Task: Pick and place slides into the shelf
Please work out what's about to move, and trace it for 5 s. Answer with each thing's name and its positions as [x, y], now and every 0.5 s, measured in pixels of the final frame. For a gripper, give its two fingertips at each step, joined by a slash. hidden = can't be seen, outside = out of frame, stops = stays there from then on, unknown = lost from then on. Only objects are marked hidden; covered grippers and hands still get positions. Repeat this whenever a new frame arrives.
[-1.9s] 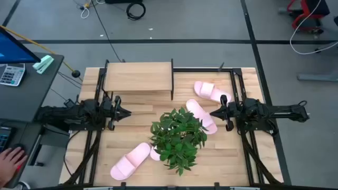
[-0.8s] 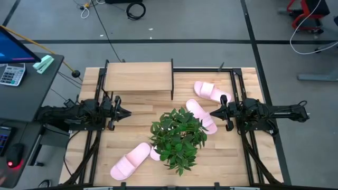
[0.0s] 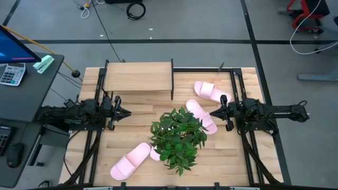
robot's right gripper: [210, 114]/[210, 114] [210, 114]/[210, 114] [210, 114]/[210, 114] [210, 114]/[210, 114] [210, 114]/[210, 114] [210, 114]/[210, 114] [210, 114]/[210, 114] [210, 114]/[210, 114] [210, 114]/[210, 114] [210, 114]/[210, 114] [210, 107]/[210, 107]

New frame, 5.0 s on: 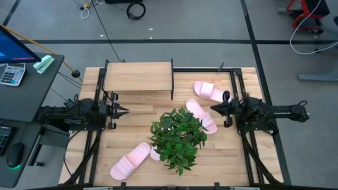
robot's left gripper: [129, 110]/[129, 112] [124, 95]/[123, 95] [118, 90]/[118, 90] [124, 88]/[123, 90] [126, 81]/[126, 84] [125, 74]/[126, 77] [125, 72]/[127, 74] [129, 73]/[131, 75] [131, 74]/[132, 77] [130, 76]/[132, 78] [124, 72]/[126, 75]
robot's right gripper: [210, 107]/[210, 107] [220, 95]/[219, 94] [226, 79]/[226, 79] [222, 76]/[222, 76] [227, 72]/[227, 72] [233, 75]/[235, 74] [233, 76]/[236, 76] [235, 76]/[240, 77] [232, 79]/[237, 80] [229, 80]/[234, 82] [225, 82]/[231, 84]

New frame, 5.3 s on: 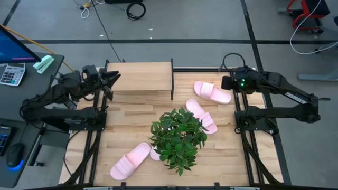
robot's right gripper: [222, 85]/[228, 86] [220, 86]/[226, 87] [218, 89]/[224, 89] [220, 83]/[226, 84] [220, 86]/[226, 87] [212, 90]/[217, 92] [211, 94]/[216, 96] [210, 101]/[215, 102] [216, 115]/[222, 115] [216, 125]/[222, 127] [212, 130]/[218, 133]

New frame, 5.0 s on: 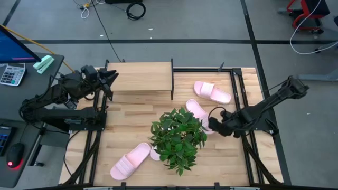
pink slide sandal: [201, 116] [200, 115] [196, 113] [197, 111] [208, 101] [205, 69] [192, 48] [181, 59] [170, 70] [162, 78] [159, 83]
robot's left gripper: [117, 71]/[119, 74] [117, 71]/[119, 74] [117, 71]/[120, 73] [117, 70]/[119, 73] [117, 70]/[119, 73] [118, 71]/[120, 73] [118, 70]/[119, 72] [121, 69]/[122, 71] [131, 75]/[133, 78] [132, 76]/[134, 83] [137, 80]/[139, 87]
robot's right gripper: [212, 130]/[218, 133] [211, 130]/[217, 132] [206, 126]/[208, 127] [210, 124]/[210, 124] [226, 101]/[227, 101] [229, 70]/[230, 70] [213, 52]/[214, 52] [191, 61]/[191, 61] [187, 65]/[187, 64] [185, 69]/[186, 68] [180, 74]/[180, 73]

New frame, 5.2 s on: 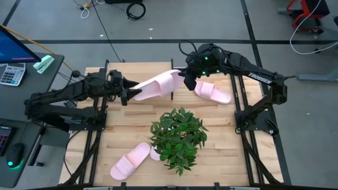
pink slide sandal: [157, 85] [157, 85] [157, 85] [156, 81] [153, 74] [151, 67] [151, 66] [153, 66] [156, 65] [159, 62] [159, 62]
robot's left gripper: [140, 84]/[142, 91] [143, 88]/[144, 91] [143, 89]/[144, 91] [142, 83]/[143, 84] [138, 65]/[139, 65] [145, 77]/[146, 75] [153, 83]/[154, 81] [155, 83]/[156, 81] [156, 77]/[157, 75] [158, 71]/[159, 69] [158, 71]/[159, 70]
robot's right gripper: [178, 74]/[179, 73] [178, 73]/[178, 73] [179, 79]/[181, 72] [187, 81]/[188, 70] [193, 77]/[196, 66] [199, 77]/[202, 67] [206, 77]/[208, 67] [207, 78]/[208, 68] stops

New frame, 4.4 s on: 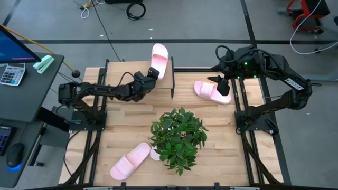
pink slide sandal: [159, 62] [159, 62] [159, 62] [160, 63] [166, 65] [165, 64] [165, 64] [165, 64] [165, 66] [165, 68] [165, 69]
robot's left gripper: [158, 72]/[158, 70] [159, 71]/[159, 70] [158, 73]/[159, 71] [159, 75]/[160, 74] [166, 75]/[167, 73] [164, 74]/[165, 73] [164, 75]/[165, 73] [164, 75]/[165, 73] [164, 75]/[165, 73] [166, 78]/[167, 76] [166, 78]/[167, 75]

